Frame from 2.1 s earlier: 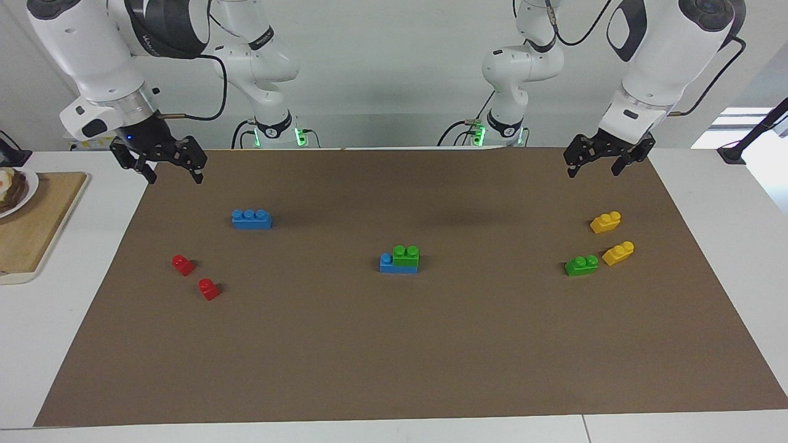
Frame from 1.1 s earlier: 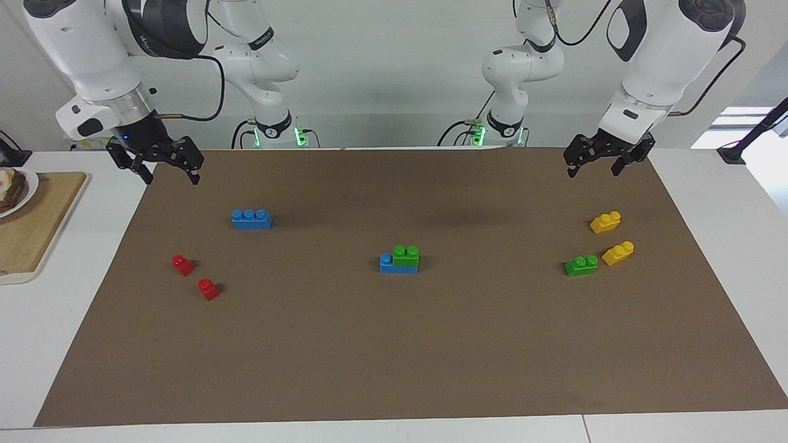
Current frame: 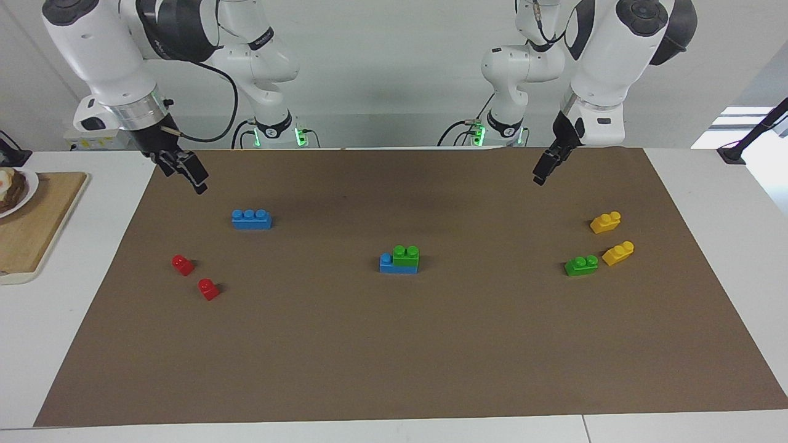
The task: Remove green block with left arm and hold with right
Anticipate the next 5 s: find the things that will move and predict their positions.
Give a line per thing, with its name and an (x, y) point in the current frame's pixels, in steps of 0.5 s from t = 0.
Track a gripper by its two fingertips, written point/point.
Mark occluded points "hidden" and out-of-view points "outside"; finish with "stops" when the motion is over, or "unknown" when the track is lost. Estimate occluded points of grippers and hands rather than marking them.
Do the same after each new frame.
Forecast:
robot's left gripper: (541, 182)/(561, 159) (532, 189)/(533, 160) (478, 210)/(471, 180) (441, 240)/(430, 210) (425, 258)/(416, 229) (425, 262)/(415, 232) (422, 268)/(412, 239) (422, 271)/(413, 242) (419, 271)/(410, 242) stops
robot's right gripper: (174, 174)/(203, 191) (230, 175)/(239, 200) (273, 188)/(275, 218) (312, 204)/(314, 234) (330, 213)/(332, 243) (346, 221)/(348, 250) (363, 229)/(366, 257) (366, 234)/(369, 262) (377, 239)/(380, 266) (378, 243)/(381, 269) (381, 245)/(384, 271)

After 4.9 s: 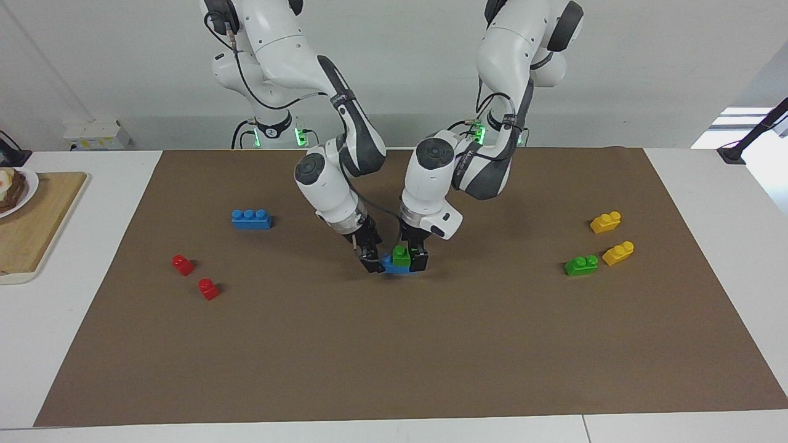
green block: (403, 256) (403, 254) (403, 251) (403, 251) (403, 252) (403, 251) (425, 237) (477, 205) (538, 191) (565, 192) (565, 205)
long blue block: (399, 265) (399, 262) (399, 260) (399, 260) (399, 261) (399, 261) (400, 261) (388, 262) (331, 263) (272, 260) (261, 254)
robot's left gripper: (413, 270)/(405, 242) (413, 270)/(405, 242) (412, 269)/(405, 243) (411, 267)/(405, 247) (410, 264)/(406, 247) (407, 260)/(405, 249) (429, 247)/(426, 236) (479, 213)/(479, 201) (549, 200)/(553, 190) (562, 196)/(570, 189) (557, 207)/(568, 205)
robot's right gripper: (379, 244)/(382, 271) (382, 250)/(385, 272) (382, 259)/(383, 269) (382, 259)/(383, 269) (381, 260)/(382, 270) (381, 261)/(381, 270) (382, 261)/(382, 271) (377, 265)/(377, 275) (309, 264)/(309, 275) (252, 261)/(252, 272) (246, 256)/(245, 266)

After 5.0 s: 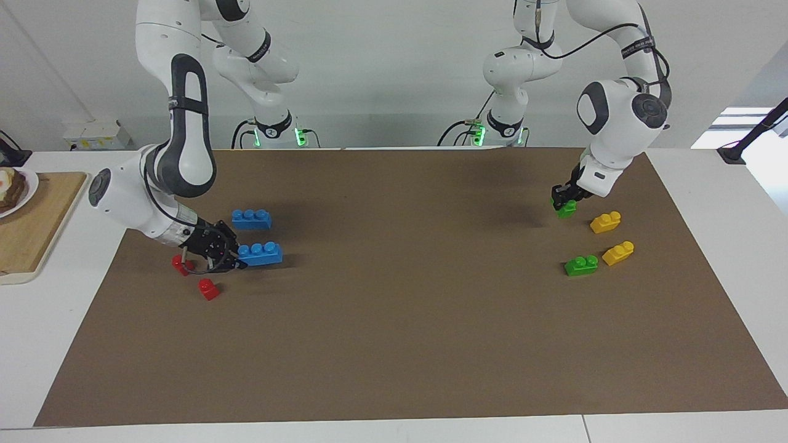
robot's left gripper: (558, 209)/(568, 206) (560, 217)/(571, 215) (554, 221)/(565, 219) (553, 222)/(565, 220) (550, 220)/(577, 216) (566, 200)/(596, 196) (584, 170)/(617, 166) (571, 167)/(607, 163) (572, 170)/(609, 166) (577, 175)/(615, 171) (580, 176)/(618, 171)
robot's right gripper: (246, 256)/(245, 266) (245, 257)/(245, 268) (239, 257)/(238, 268) (238, 258)/(237, 268) (241, 255)/(239, 270) (231, 241)/(228, 268) (189, 223)/(196, 250) (155, 207)/(186, 217) (185, 180)/(228, 181) (176, 178)/(220, 179) (173, 178)/(217, 180)

